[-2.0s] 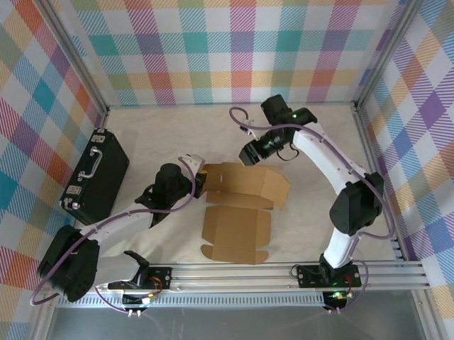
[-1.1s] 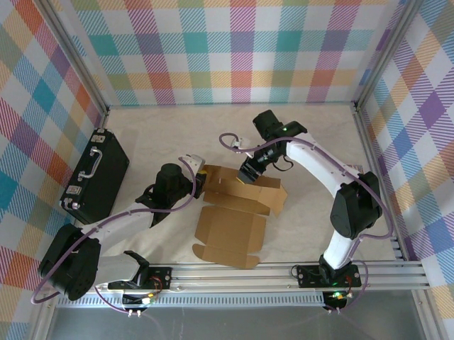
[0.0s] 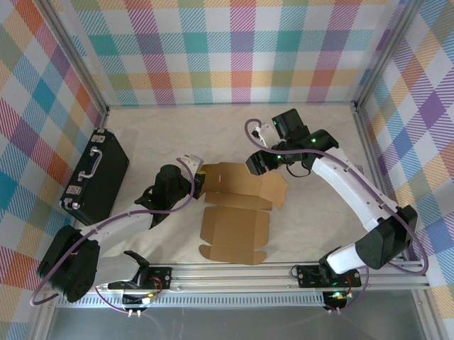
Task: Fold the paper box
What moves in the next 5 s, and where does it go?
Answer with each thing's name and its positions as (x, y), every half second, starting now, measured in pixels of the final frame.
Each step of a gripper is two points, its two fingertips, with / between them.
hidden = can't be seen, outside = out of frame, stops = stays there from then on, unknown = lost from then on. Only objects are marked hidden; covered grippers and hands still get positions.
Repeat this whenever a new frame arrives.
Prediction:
robot's right gripper: (250, 166)/(264, 157) (256, 176)/(271, 170) (261, 179)/(280, 169) (279, 188)/(295, 181) (286, 171)/(301, 167) (267, 164)/(280, 155) (272, 164)/(283, 152) (265, 162)/(270, 156) (264, 157)/(267, 154) (263, 160)/(270, 152) (276, 166)/(284, 157)

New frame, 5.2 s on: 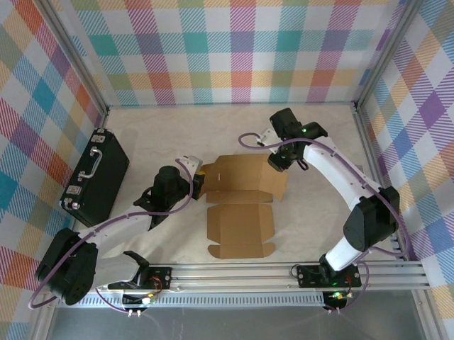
brown cardboard box: (243, 203) (242, 199) (241, 199) (240, 202) (240, 203) (242, 198) (243, 192) (244, 195) stops
robot's right gripper: (276, 164)/(282, 157) (273, 156)/(275, 154) (270, 158)/(272, 156) (260, 163)/(262, 161) (272, 170)/(279, 164) (274, 160)/(274, 159) (265, 157)/(266, 156) (251, 166)/(259, 163) (245, 170)/(259, 165) (264, 195)/(280, 187) (275, 194)/(279, 194)

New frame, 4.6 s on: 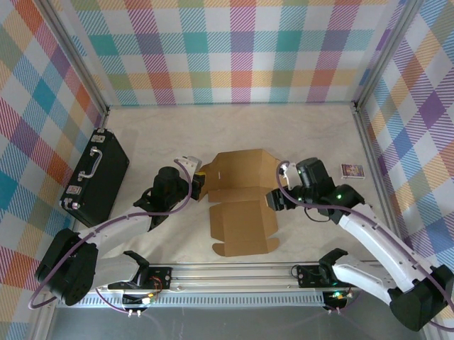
brown cardboard box: (243, 199) (244, 198) (247, 194) (249, 188) (249, 187) (249, 189) (249, 193) (250, 195) (251, 196) (251, 197) (250, 209)
robot's left gripper: (203, 173)/(204, 173) (203, 173)/(204, 174) (205, 175)/(206, 175) (208, 171)/(208, 171) (208, 171)/(208, 171) (209, 171)/(209, 171) (210, 171)/(210, 171) (211, 172)/(212, 172) stops
robot's right gripper: (268, 198)/(282, 192) (275, 193)/(279, 193) (269, 177)/(277, 179) (267, 177)/(277, 179) (260, 180)/(269, 181) (257, 179)/(266, 180) (266, 177)/(279, 177) (265, 140)/(277, 136) (242, 156)/(246, 139) (244, 154)/(244, 148) (245, 159)/(245, 159)

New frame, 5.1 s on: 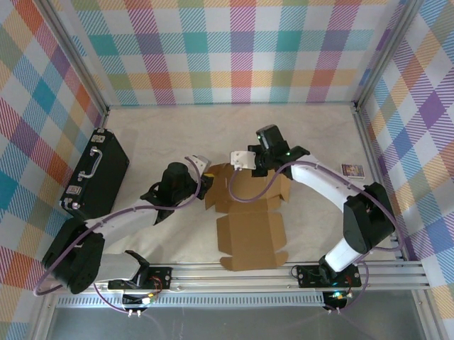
brown cardboard box: (250, 212) (249, 211) (248, 210) (241, 201) (242, 200) (243, 200) (244, 200) stops
robot's left gripper: (209, 173)/(212, 176) (192, 175)/(202, 179) (181, 176)/(196, 178) (172, 181)/(191, 182) (177, 170)/(199, 168) (191, 170)/(205, 167) (204, 181)/(213, 178) (211, 183)/(220, 182) (180, 167)/(197, 164) (197, 167)/(206, 163) (209, 168)/(215, 163)
robot's right gripper: (245, 162)/(245, 162) (244, 164)/(244, 164) (240, 169)/(240, 168) (237, 167)/(237, 166) (238, 168)/(238, 168) (238, 169)/(238, 168) (238, 168)/(238, 168) stops

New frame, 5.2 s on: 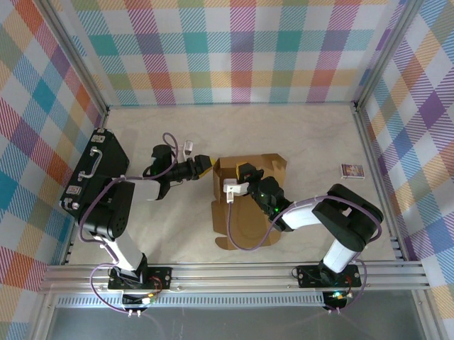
robot's left gripper: (212, 167)/(216, 163) (216, 179)/(222, 176) (216, 183)/(226, 184) (219, 188)/(228, 191) (220, 187)/(229, 190) (222, 186)/(231, 192) (219, 183)/(228, 189) (218, 181)/(226, 185) (218, 177)/(223, 179) (219, 177)/(221, 178) (218, 175)/(219, 175)
robot's right gripper: (239, 165)/(239, 164) (239, 165)/(239, 164) (241, 166)/(241, 165) (242, 165)/(242, 165) (242, 166)/(242, 165) (243, 168)/(244, 168) (241, 173)/(241, 172) (239, 172)/(239, 171) (238, 170)/(238, 170) (237, 171)/(237, 170) (238, 177)/(245, 162)

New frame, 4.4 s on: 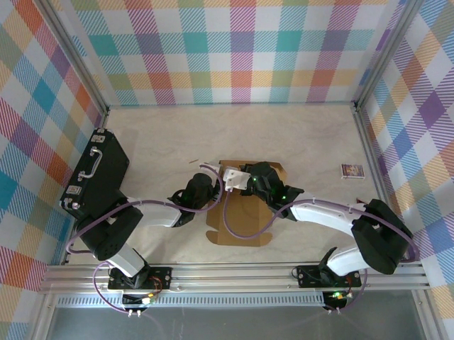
brown cardboard box: (244, 203) (240, 201) (237, 199) (236, 200) (234, 200) stops
robot's left gripper: (219, 177)/(221, 178) (218, 176)/(219, 176) (216, 172)/(216, 172) (215, 173)/(215, 173) (213, 174)/(214, 174) stops
robot's right gripper: (237, 170)/(238, 170) (235, 180)/(240, 166) (268, 171)/(287, 157) (275, 186)/(290, 181) (272, 179)/(272, 179) (267, 177)/(267, 177) (264, 180)/(265, 180) (262, 179)/(276, 173) (262, 167)/(276, 162) (255, 169)/(268, 163) (256, 176)/(270, 170)

